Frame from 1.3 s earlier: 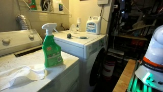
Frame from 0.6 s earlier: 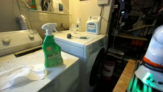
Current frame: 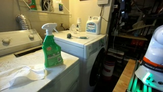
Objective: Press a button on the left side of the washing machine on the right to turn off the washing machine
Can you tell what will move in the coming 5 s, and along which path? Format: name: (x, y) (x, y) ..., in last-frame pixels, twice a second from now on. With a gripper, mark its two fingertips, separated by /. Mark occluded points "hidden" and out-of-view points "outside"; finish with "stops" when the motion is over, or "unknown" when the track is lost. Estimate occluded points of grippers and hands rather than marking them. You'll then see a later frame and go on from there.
gripper: (126, 19)/(123, 18) (121, 25)/(119, 26) (115, 35)/(114, 37) (112, 38)/(112, 40) (112, 39)/(111, 40) (110, 45)/(107, 46) (106, 48)/(105, 49) (103, 49)/(103, 49) (102, 49)/(102, 49) (101, 48)/(101, 48) (100, 49)/(100, 49)

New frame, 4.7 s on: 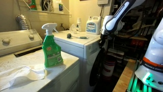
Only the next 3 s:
gripper: (101, 48)/(100, 49) (100, 49)/(100, 49) (102, 49)/(101, 49) (111, 50)/(111, 50) (123, 38)/(121, 38) (127, 28)/(124, 27) (127, 28)/(124, 27)

